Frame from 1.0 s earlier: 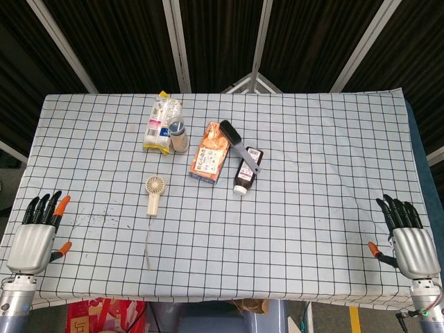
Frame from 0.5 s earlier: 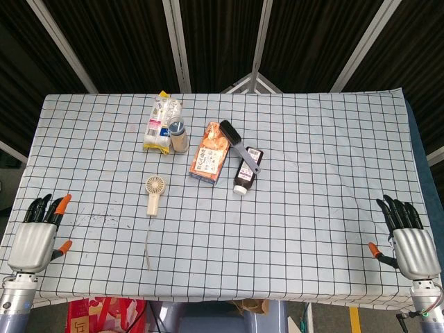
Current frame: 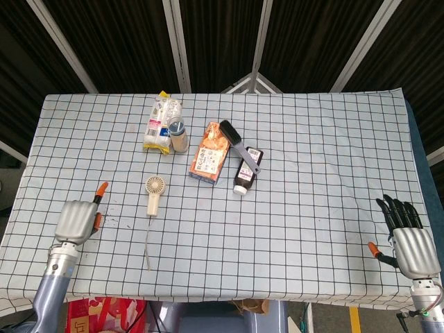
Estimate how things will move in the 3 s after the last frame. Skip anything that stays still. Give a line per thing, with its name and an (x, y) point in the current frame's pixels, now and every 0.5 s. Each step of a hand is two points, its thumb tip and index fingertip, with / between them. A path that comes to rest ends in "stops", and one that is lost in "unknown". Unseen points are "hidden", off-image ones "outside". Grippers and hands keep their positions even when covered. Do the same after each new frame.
left hand: (99, 214)/(106, 183) (135, 215)/(142, 194) (141, 216)/(148, 194) (144, 216)/(151, 196) (143, 216)/(151, 195) (143, 216)/(152, 193) (129, 215)/(132, 177)

